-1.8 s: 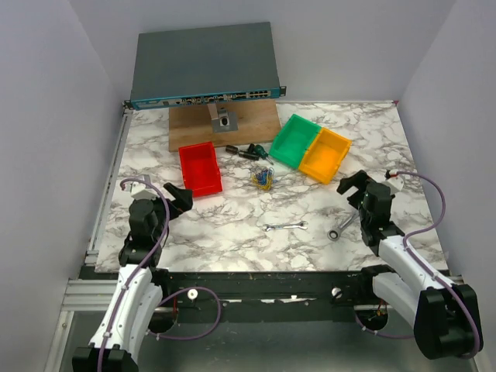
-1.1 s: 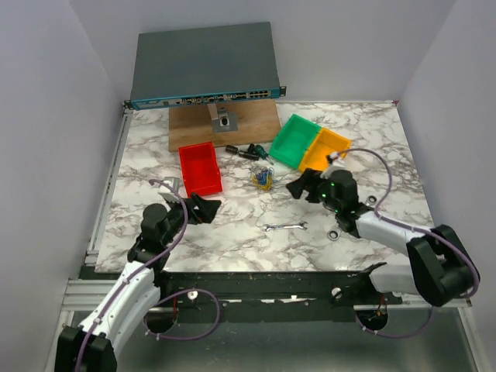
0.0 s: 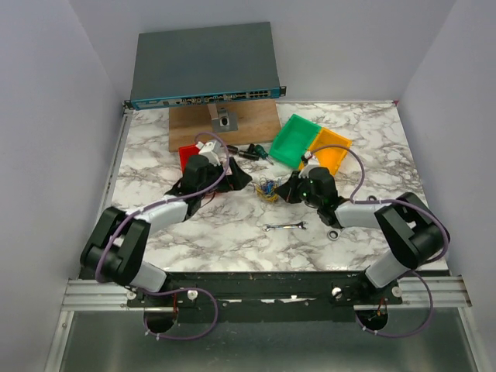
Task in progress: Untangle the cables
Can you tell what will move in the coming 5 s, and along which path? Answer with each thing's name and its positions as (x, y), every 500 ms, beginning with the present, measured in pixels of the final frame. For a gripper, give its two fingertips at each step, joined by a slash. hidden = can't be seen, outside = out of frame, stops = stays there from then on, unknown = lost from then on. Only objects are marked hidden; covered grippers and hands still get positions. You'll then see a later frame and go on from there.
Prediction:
tangled cable bundle: (267, 188) (267, 189) (267, 189) (273, 184) (276, 181) (270, 182) (264, 183) (261, 184) (261, 184) (255, 188) (250, 191)
yellow cable: (268, 193) (268, 194) (268, 194) (278, 188) (283, 184) (277, 182) (271, 181) (269, 182) (268, 184) (264, 185) (260, 186)
yellow cable: (266, 192) (266, 193) (266, 193) (271, 187) (274, 184) (269, 184) (264, 184) (259, 186) (261, 187) (256, 189) (252, 191)
blue cable: (268, 187) (268, 187) (268, 188) (273, 183) (276, 180) (270, 182) (264, 183) (262, 183) (261, 184) (255, 189) (251, 192)
robot's left gripper: (233, 178)/(251, 177) (250, 180)/(266, 180) (261, 185)/(261, 185) (247, 180)/(247, 180) (231, 175)/(231, 175) (238, 176)/(248, 176) (246, 176)/(260, 178) (223, 171)/(240, 174) (226, 173)/(243, 175) (239, 169)/(255, 173) (245, 180)/(256, 181)
robot's right gripper: (275, 190)/(276, 190) (275, 190)/(275, 190) (274, 190)/(274, 190) (294, 178)/(294, 178) (306, 178)/(312, 181) (285, 182)/(299, 185) (273, 184)/(274, 184) (272, 186)/(272, 186) (271, 187)/(271, 187) (262, 192)/(262, 192) (262, 192)/(263, 192)

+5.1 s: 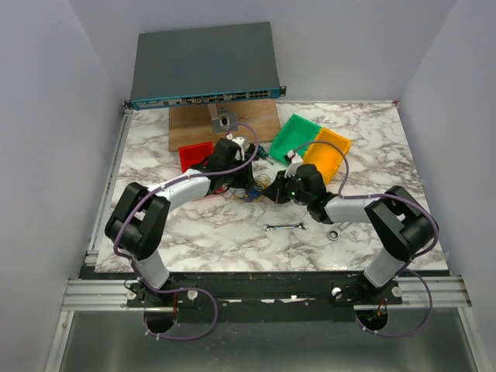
tangled cable bundle: (250, 191) (253, 191) (232, 187) (236, 186) (238, 185) (237, 184) (236, 184) (240, 189) (246, 194) hidden hidden
yellow cable: (260, 186) (263, 187) (277, 185) (276, 189) (275, 191) (277, 190) (300, 181) (322, 180) (323, 173) (313, 173) (313, 168)
yellow cable: (252, 191) (254, 191) (233, 187) (238, 186) (239, 185) (239, 184) (237, 183) (241, 188) (246, 192) hidden hidden
blue cable: (251, 192) (253, 192) (233, 187) (237, 186) (238, 186) (237, 185) (236, 184) (240, 190) (246, 195) hidden hidden
robot's left gripper: (245, 182)/(254, 183) (249, 185)/(249, 185) (218, 181)/(218, 181) (225, 178)/(225, 178) (228, 177)/(228, 177) (229, 178)/(229, 178) (221, 174)/(221, 174) (217, 177)/(217, 177) (235, 173)/(251, 179) (266, 183)/(281, 204) (284, 172)/(296, 190)
robot's right gripper: (262, 192)/(263, 192) (267, 189)/(267, 189) (315, 181)/(315, 181) (303, 177)/(314, 181) (275, 179)/(297, 182) (285, 177)/(286, 177) (353, 164)/(353, 165) (399, 151)/(399, 151) (328, 144)/(328, 144) (313, 142)/(313, 142) (312, 143)/(313, 143)

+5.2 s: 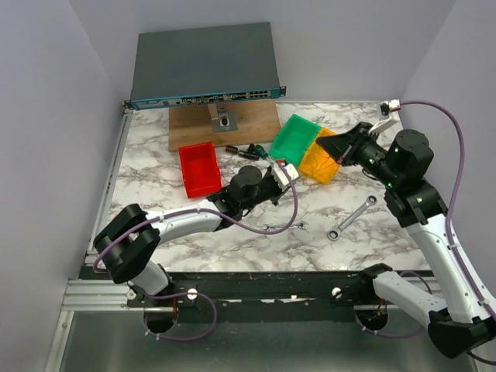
yellow cable: (315, 165) (350, 164) (310, 184) (268, 198) (266, 202) (277, 196) (313, 184) (398, 172) hidden (299, 130) (295, 130)
robot's left gripper: (294, 181)/(294, 181) (261, 167)/(261, 167) (238, 184)/(238, 184) (242, 191)/(242, 191) (242, 190)/(242, 190) (241, 190)/(241, 190) (219, 184)/(219, 184) (214, 186)/(214, 186) (220, 184)/(220, 184) stops
robot's right gripper: (320, 138)/(321, 138) (392, 148)/(392, 148) (356, 145)/(365, 150) (297, 194)/(313, 197) (269, 220)/(283, 216) (265, 204)/(266, 204) (344, 180)/(344, 180) (396, 163)/(397, 163) (330, 148)/(331, 148) (305, 124)/(305, 124) (300, 117)/(300, 117)

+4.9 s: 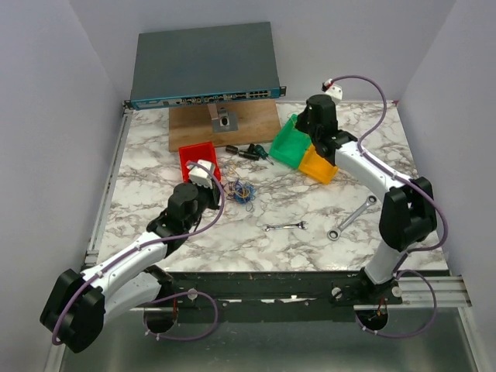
tangled cable bundle: (241, 192) (241, 192) (243, 193) (253, 214) (262, 232) (250, 221) (251, 221) (251, 221) (251, 221) (251, 221) (261, 217)
yellow cable: (295, 129) (291, 139) (295, 141) stops
yellow cable: (237, 186) (237, 186) (239, 186) (251, 192) (262, 198) (268, 197) (272, 184) (272, 184) (270, 183) (270, 182) (274, 184)
blue cable: (243, 194) (243, 194) (243, 194) (253, 215) (262, 233) (250, 221) (250, 221) (250, 221) (250, 221) (250, 221) (261, 217)
robot's left gripper: (222, 184)/(222, 184) (225, 185)/(225, 185) (233, 188)/(233, 188) (253, 168)/(253, 168) (261, 172)/(261, 172) (270, 173)/(270, 173) (267, 166)/(267, 166) (265, 165)/(265, 165) (266, 165)/(266, 165) (267, 168)/(267, 168) (233, 178)/(252, 189)
robot's right gripper: (301, 116)/(301, 117) (284, 123)/(306, 130) (255, 191)/(271, 178) (262, 192)/(277, 172) (258, 195)/(268, 173) (244, 196)/(259, 178) (254, 185)/(275, 174) (260, 190)/(281, 177) (247, 202)/(267, 190) (252, 188)/(252, 188) (266, 183)/(266, 183)

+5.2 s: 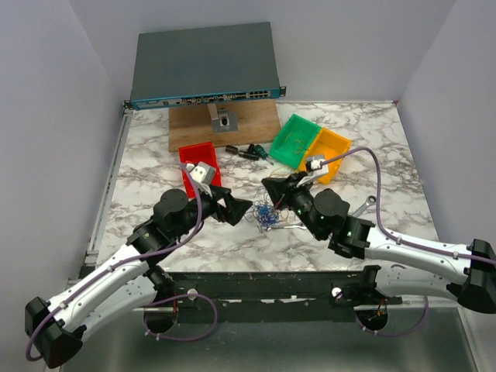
tangled cable bundle: (266, 215) (256, 205) (254, 204) (249, 206) (234, 202) (235, 199) (268, 206) (268, 206) (267, 207) (289, 196) (301, 188)
yellow cable: (277, 184) (274, 178) (319, 171) (342, 172) (325, 177) (319, 187) (343, 196) (333, 200) (339, 199) (358, 197) (362, 197)
blue cable: (266, 215) (255, 203) (251, 204) (246, 206) (230, 202) (212, 196) (225, 194) (227, 185) (222, 180) (169, 166) (152, 161)
robot's left gripper: (232, 190)/(252, 201) (241, 197)/(257, 206) (248, 206)/(248, 206) (236, 210)/(236, 210) (219, 205)/(219, 205) (172, 195)/(172, 195) (172, 194)/(172, 194) (194, 181)/(194, 181) (194, 166)/(194, 166) (141, 157)/(141, 157) (165, 154)/(165, 154)
robot's right gripper: (264, 178)/(265, 178) (258, 169)/(258, 168) (289, 155)/(289, 155) (372, 136)/(372, 136) (344, 142)/(344, 142) (396, 146)/(396, 146) (384, 156)/(385, 156) (317, 169)/(333, 176) (261, 211)/(281, 206) (299, 198)/(301, 199) (304, 191)/(306, 191)

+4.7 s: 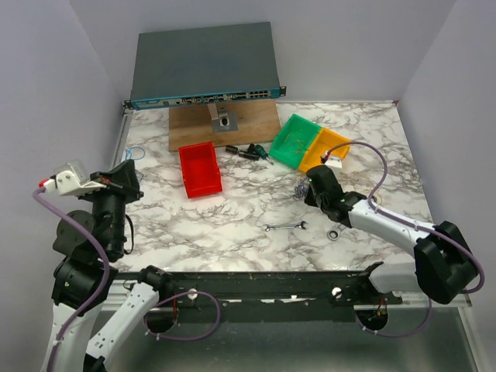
tangled cable bundle: (305, 189) (299, 188) (293, 187) (291, 184) (291, 184) (289, 186) (278, 194) (271, 207) (271, 207) (272, 206) (271, 199)
yellow cable: (364, 198) (361, 197) (358, 197) (358, 197) (358, 197) (357, 197) (354, 199) (350, 201) (350, 201) (350, 201) (343, 199)
blue cable: (134, 157) (165, 164) (193, 169) (195, 152) (200, 168) (201, 174) (201, 174) hidden (201, 173) stops
robot's left gripper: (131, 159)/(131, 159) (174, 152)/(174, 152) (186, 134)/(186, 134) (185, 131)/(185, 131) (191, 145)/(191, 145) (197, 164)/(199, 163) (195, 159)/(221, 156) (236, 189)/(253, 197) (255, 196)/(265, 200) (260, 200)/(267, 204) (256, 203)/(256, 203)
robot's right gripper: (307, 193)/(309, 194) (303, 190)/(305, 191) (298, 189)/(300, 189) (296, 188)/(298, 188) (295, 188)/(297, 188) (296, 187)/(298, 187) (279, 195)/(287, 195) (279, 195)/(292, 194) (283, 203)/(286, 203) (283, 201)/(284, 201) (307, 188)/(307, 188)

